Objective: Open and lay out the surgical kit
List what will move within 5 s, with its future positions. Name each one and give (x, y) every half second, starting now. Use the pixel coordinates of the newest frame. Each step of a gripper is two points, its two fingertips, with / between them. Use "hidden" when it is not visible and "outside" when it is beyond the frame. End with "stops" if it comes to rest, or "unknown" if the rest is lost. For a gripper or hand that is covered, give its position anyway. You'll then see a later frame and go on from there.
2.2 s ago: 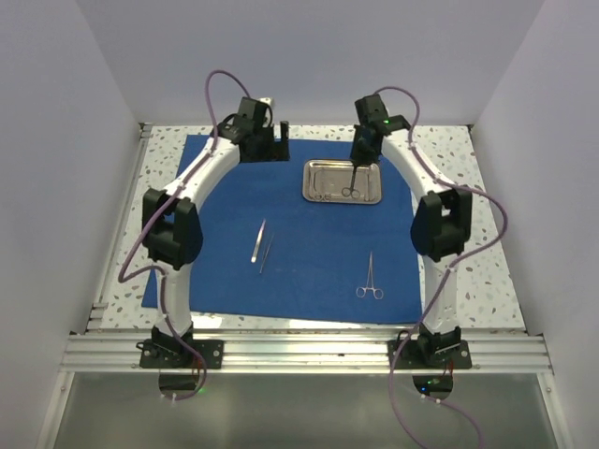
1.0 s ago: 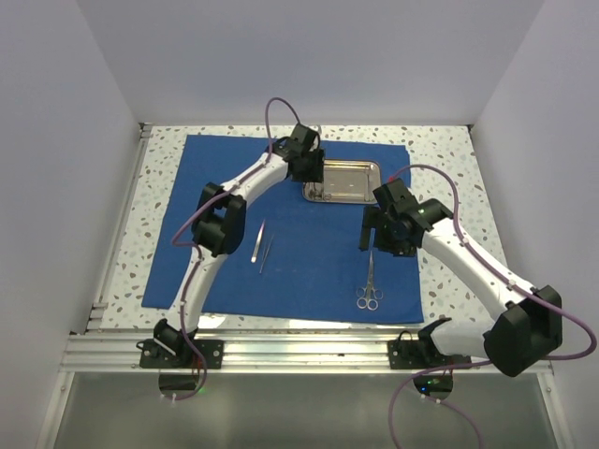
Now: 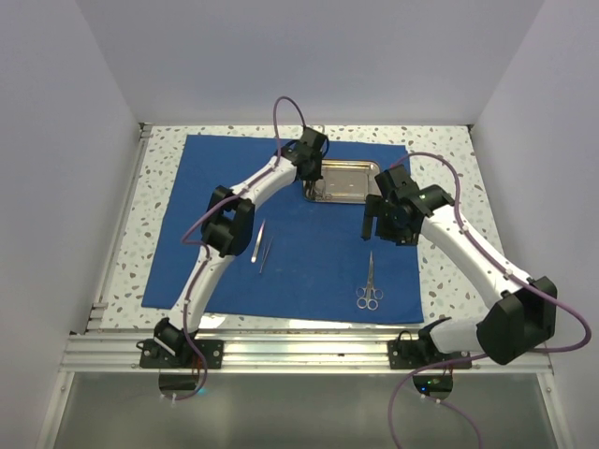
steel tweezers: (314, 183) (301, 184) (269, 216) (252, 266) stops
steel scissors: (332, 196) (332, 196) (332, 196) (332, 196) (332, 196) (332, 195) (348, 227) (374, 277) (376, 283) stops
robot's left gripper: (314, 179)/(314, 179) (308, 182)/(308, 182) (263, 233)/(263, 233) (240, 249)/(269, 253) (233, 241)/(263, 244) (228, 234)/(259, 236) (238, 204)/(270, 205) (256, 186)/(286, 188) (257, 189)/(287, 191) (249, 200)/(279, 202) (240, 200)/(271, 201)
robot's right gripper: (366, 238)/(396, 243) (353, 207)/(382, 213) (320, 177)/(344, 182) (316, 173)/(336, 177) (328, 180)/(333, 181) (327, 180)/(328, 180) (355, 188)/(356, 188) (376, 265)/(378, 265) (368, 188)/(381, 191) (361, 150)/(370, 153) (365, 166)/(373, 168)

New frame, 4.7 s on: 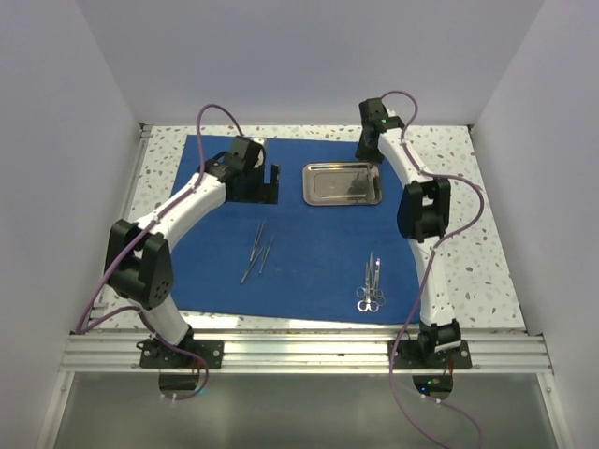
steel scalpel handle: (369, 183) (369, 183) (369, 183) (367, 176) (369, 158) (329, 231) (320, 262) (318, 269) stops
steel scalpel handle: (346, 168) (346, 168) (348, 179) (349, 181) (349, 181) hidden (349, 181) hidden (349, 181) stops
robot's left gripper: (245, 199)/(275, 201) (239, 203)/(270, 204) (237, 204)/(267, 204) (235, 209)/(265, 209) (234, 209)/(264, 209) (232, 214)/(262, 214) (232, 213)/(262, 213) (232, 214)/(262, 214) (231, 214)/(262, 214) (233, 211)/(263, 211) (230, 209)/(260, 208)
robot's right gripper: (363, 161)/(372, 163) (364, 167)/(372, 169) (371, 168)/(371, 168) (373, 159)/(373, 159) (375, 137)/(375, 137) (330, 210)/(330, 210) (315, 244)/(318, 244) (315, 229)/(337, 231) (346, 156)/(364, 163) (362, 164)/(375, 169) (367, 169)/(370, 170)

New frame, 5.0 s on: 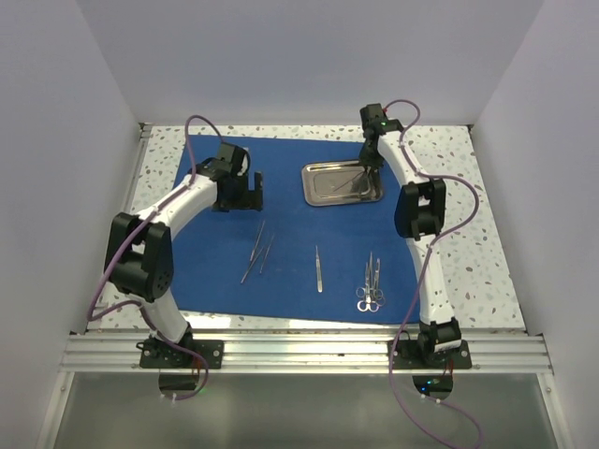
steel tray: (343, 182) (343, 182) (343, 182) (343, 182) (343, 182) (343, 182) (342, 183) (342, 183) (340, 184) (337, 186) (330, 192)
steel scalpel handle: (368, 181) (365, 176) (355, 180) (315, 229) (319, 246) (324, 263) stops
steel scalpel handle: (348, 181) (348, 181) (348, 181) hidden hidden (348, 181) (348, 181) (348, 181) (347, 183) (343, 186) (335, 193)
robot's left gripper: (230, 210)/(259, 209) (224, 209)/(253, 207) (223, 205)/(253, 203) (224, 200)/(254, 198) (222, 196)/(253, 194) (221, 197)/(252, 195) (222, 200)/(252, 198) (220, 202)/(250, 200) (213, 197)/(243, 193) stops
robot's right gripper: (367, 169)/(370, 170) (369, 168)/(369, 168) (372, 149)/(372, 149) (316, 210)/(316, 210) (308, 236)/(332, 235) (336, 143)/(358, 149) (343, 168)/(363, 173) (349, 166)/(365, 173) (347, 162)/(361, 168) (344, 167)/(359, 172) (338, 186)/(353, 190)

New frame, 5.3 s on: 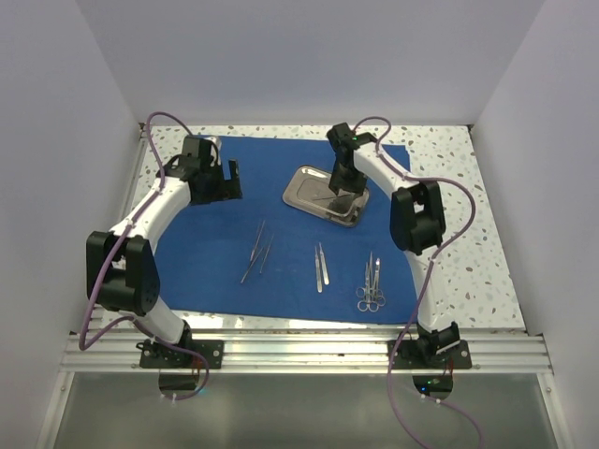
steel scalpel handle: (330, 197) (330, 195) (329, 192) (328, 191) (326, 190) (320, 190) (307, 191) stops
robot's right gripper: (339, 194)/(354, 198) (335, 196)/(349, 199) (333, 181)/(346, 185) (328, 179)/(340, 185) (325, 173)/(335, 179) (326, 179)/(336, 185) (292, 193)/(302, 198) (300, 180)/(311, 184) (313, 174)/(324, 178) (305, 174)/(316, 178) (303, 175)/(313, 178)

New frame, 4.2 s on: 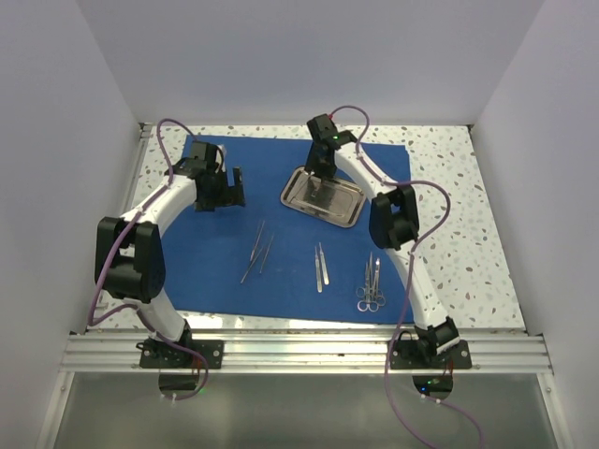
steel scalpel handle: (306, 189) (304, 189) (303, 190) (302, 193) (301, 194) (301, 195) (301, 195) (301, 195) hidden (299, 201) (299, 203)
robot's left gripper: (215, 209)/(244, 204) (217, 210)/(246, 205) (213, 207)/(242, 202) (211, 207)/(240, 201) (219, 192)/(247, 188) (282, 181)/(306, 186) (292, 190)/(310, 195) (290, 201)/(303, 205) (291, 204)/(300, 207) (292, 201)/(296, 202) (291, 207)/(291, 207)
robot's right gripper: (310, 173)/(321, 177) (302, 175)/(313, 178) (308, 178)/(317, 180) (319, 182)/(329, 183) (317, 180)/(342, 185) (376, 164)/(404, 175) (397, 189)/(428, 200) (402, 203)/(433, 215) (403, 206)/(433, 219) stops

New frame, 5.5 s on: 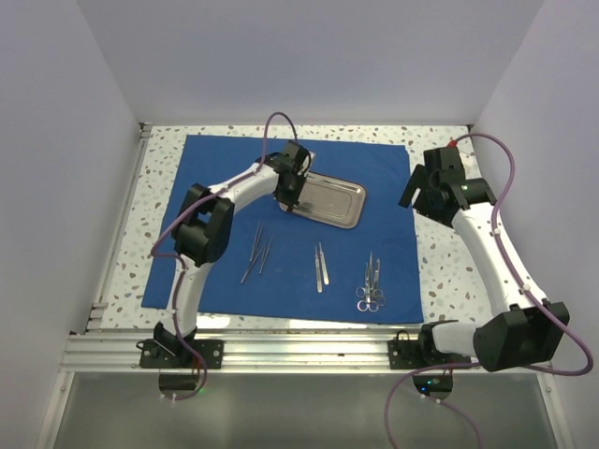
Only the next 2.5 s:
steel scalpel handle: (299, 203) hidden hidden hidden (328, 269) (328, 269)
robot's left gripper: (292, 206)/(292, 206) (296, 212)/(296, 212) (324, 267)/(324, 267) (315, 281)/(337, 281) (256, 191)/(290, 185) (214, 179)/(249, 177)
robot's right gripper: (408, 205)/(439, 218) (413, 196)/(447, 213) (419, 234)/(453, 253) (421, 235)/(458, 251) (423, 217)/(461, 232) (413, 208)/(449, 222)

